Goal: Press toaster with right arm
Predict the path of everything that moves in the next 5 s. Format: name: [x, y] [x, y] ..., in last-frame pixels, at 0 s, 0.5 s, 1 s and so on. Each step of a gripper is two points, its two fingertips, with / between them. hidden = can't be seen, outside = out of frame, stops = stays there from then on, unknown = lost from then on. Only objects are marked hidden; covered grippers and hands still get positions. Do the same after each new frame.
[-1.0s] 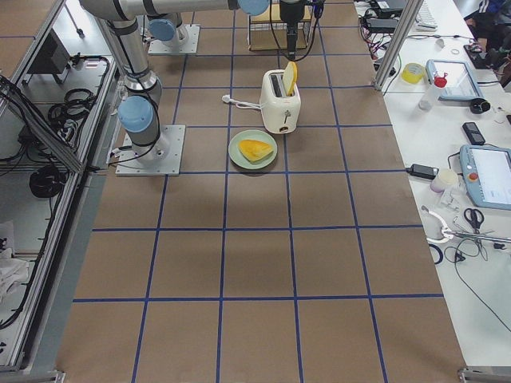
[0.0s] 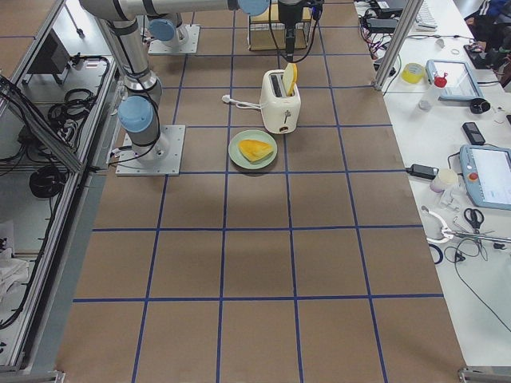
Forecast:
black robot gripper: [290, 61]/[290, 59] [283, 67]/[283, 65] [288, 75]/[288, 72] [294, 94]/[292, 93] [293, 106]/[291, 104] [291, 115]/[288, 113] [290, 116]/[288, 114] [289, 118]/[287, 116] [289, 120]/[287, 118] stops

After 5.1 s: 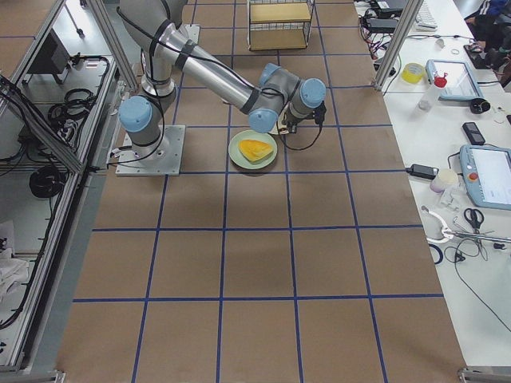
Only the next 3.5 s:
black robot gripper: [288, 124]/[286, 122] [288, 123]/[286, 121] [289, 121]/[287, 120] [293, 118]/[290, 116] [293, 105]/[291, 103] [289, 83]/[287, 81] [283, 69]/[282, 66] [281, 65]/[281, 62]

